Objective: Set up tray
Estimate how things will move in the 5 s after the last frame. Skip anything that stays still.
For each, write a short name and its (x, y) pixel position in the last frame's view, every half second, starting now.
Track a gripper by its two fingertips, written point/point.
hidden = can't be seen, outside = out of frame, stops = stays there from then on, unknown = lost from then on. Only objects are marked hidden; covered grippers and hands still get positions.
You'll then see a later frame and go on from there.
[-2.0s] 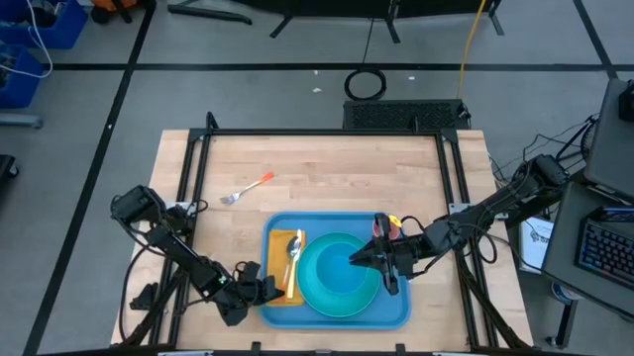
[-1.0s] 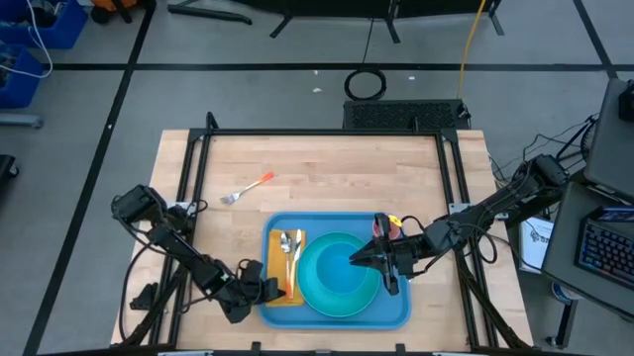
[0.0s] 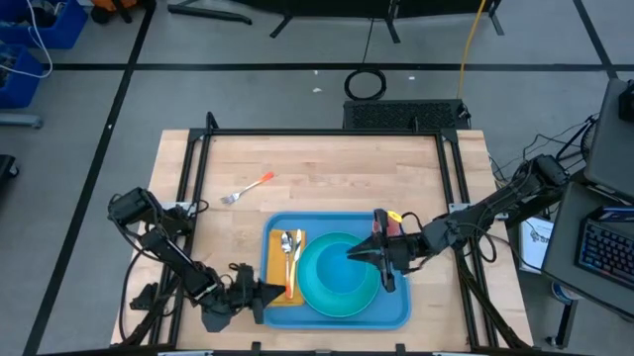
robot's left gripper: (286, 288)/(286, 288) (284, 292)/(285, 296) (262, 290)/(263, 293) (262, 289)/(263, 293) (262, 290)/(263, 294) (263, 290)/(264, 294) (263, 290)/(264, 294) (263, 291)/(264, 294) (263, 291)/(264, 295) (268, 290)/(268, 294) (288, 277)/(289, 278)
robot's right gripper: (347, 256)/(347, 253) (322, 264)/(322, 263) (305, 285)/(305, 285) (291, 290)/(291, 290) (294, 296)/(294, 296) (292, 297)/(292, 297) (291, 297)/(291, 297) (288, 298)/(288, 298) (282, 292)/(282, 292) (279, 274)/(279, 274) (313, 278)/(313, 278)

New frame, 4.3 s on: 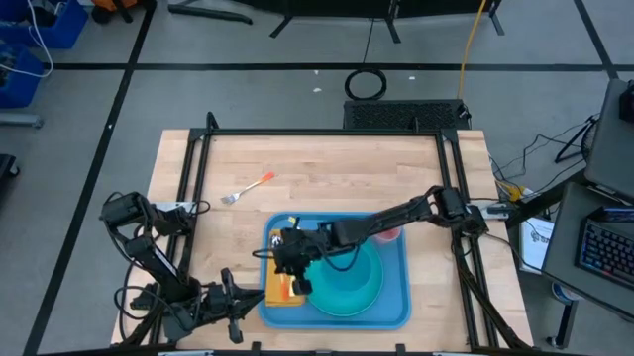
robot's left gripper: (264, 292)/(265, 295) (281, 286)/(282, 290) (290, 257)/(290, 257) (283, 239)/(283, 239) (268, 247)/(268, 247) (274, 257)/(274, 257) (275, 258)/(275, 258) (275, 260)/(275, 260) (282, 259)/(282, 259) (288, 257)/(288, 257) (283, 261)/(283, 261)
robot's right gripper: (277, 276)/(277, 276) (298, 280)/(298, 280) (337, 277)/(337, 277) (342, 279)/(342, 279) stops

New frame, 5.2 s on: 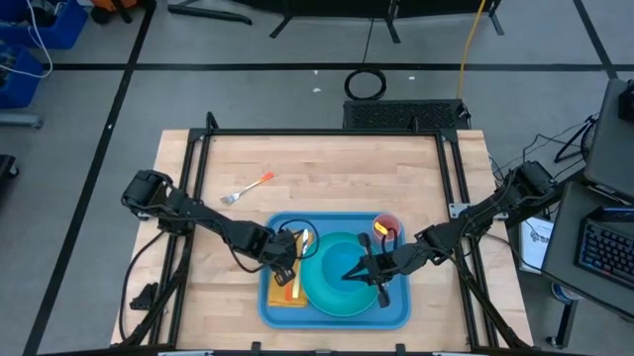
robot's left gripper: (285, 260)/(285, 260) (290, 262)/(290, 262) (298, 264)/(298, 264) (295, 267)/(295, 267) (289, 244)/(289, 244) (269, 254)/(270, 255) (252, 263)/(253, 263) (254, 261)/(254, 263) (242, 270)/(242, 272) (246, 267)/(247, 269) (259, 221)/(260, 223)
robot's right gripper: (342, 278)/(342, 278) (342, 278)/(342, 278) (342, 278)/(342, 278) (342, 278)/(342, 278) (338, 271)/(338, 271) (324, 248)/(324, 247) (301, 231)/(299, 222) (289, 215)/(287, 207) (285, 197)/(282, 190) (279, 189)/(278, 181) (298, 220)/(296, 212)

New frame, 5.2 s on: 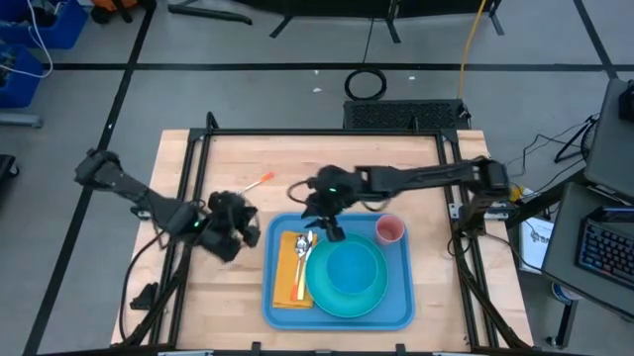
fork with orange handle: (248, 188) (248, 188) (248, 188) (248, 188) (248, 188) (248, 188) (248, 188) (248, 188) (250, 190) (256, 194) (263, 198)
robot's left gripper: (256, 208)/(258, 210) (250, 186)/(259, 195) (241, 182)/(248, 193) (242, 179)/(249, 190) (240, 183)/(246, 193) (242, 185)/(248, 195) (243, 184)/(249, 194) (244, 186)/(249, 196) (247, 190)/(248, 191) (249, 189)/(249, 189) (258, 194)/(258, 195)
robot's right gripper: (304, 226)/(302, 218) (327, 243)/(324, 234) (352, 237)/(349, 228) stops

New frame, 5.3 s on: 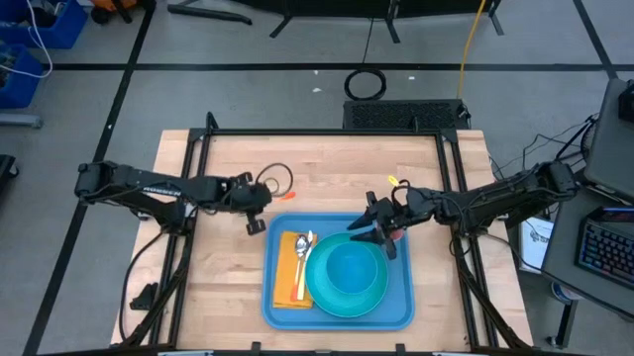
fork with orange handle: (266, 201) (276, 213) (293, 226) (300, 233) (299, 234) (299, 234) (299, 235) (299, 236) (299, 237) (298, 233) (297, 230)
robot's left gripper: (265, 203)/(265, 203) (275, 207)/(275, 208) (291, 225)/(291, 226) (296, 226)/(297, 227) (295, 227)/(295, 228) (295, 227)/(295, 228) (295, 228)/(295, 228) (295, 228)/(295, 229) (295, 221)/(296, 232) (290, 217)/(294, 233) (280, 213)/(287, 231)
robot's right gripper: (350, 237)/(347, 229) (349, 238)/(347, 231) (339, 237)/(337, 223) (324, 246)/(324, 230) (325, 247)/(324, 234) (324, 244)/(324, 235) (324, 241)/(324, 237) (324, 236)/(324, 236) (324, 237)/(324, 237) (323, 233)/(323, 233) (322, 229)/(322, 229)

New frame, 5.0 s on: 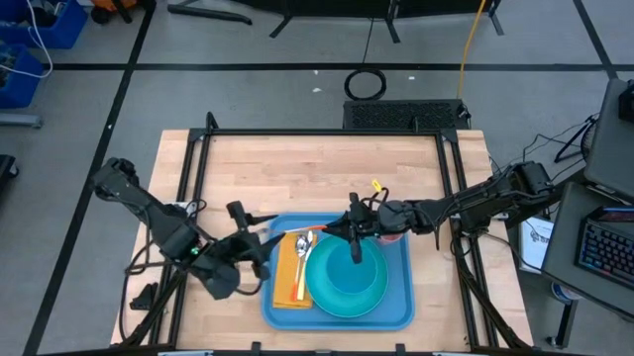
fork with orange handle: (297, 230) (299, 232) (301, 235) (304, 246) (308, 263) (311, 281) stops
robot's left gripper: (280, 213)/(287, 231) (256, 219)/(268, 236) (251, 230)/(263, 246) (262, 223)/(274, 237) (277, 240)/(283, 247) (306, 263)/(311, 275) (321, 260)/(324, 273) (323, 260)/(326, 273) (322, 266)/(325, 279) (327, 261)/(330, 274) (328, 267)/(328, 268)
robot's right gripper: (322, 229)/(322, 229) (322, 222)/(322, 222) (327, 223)/(327, 223) (328, 240)/(328, 240) (326, 249)/(326, 249) (329, 266)/(329, 266) stops

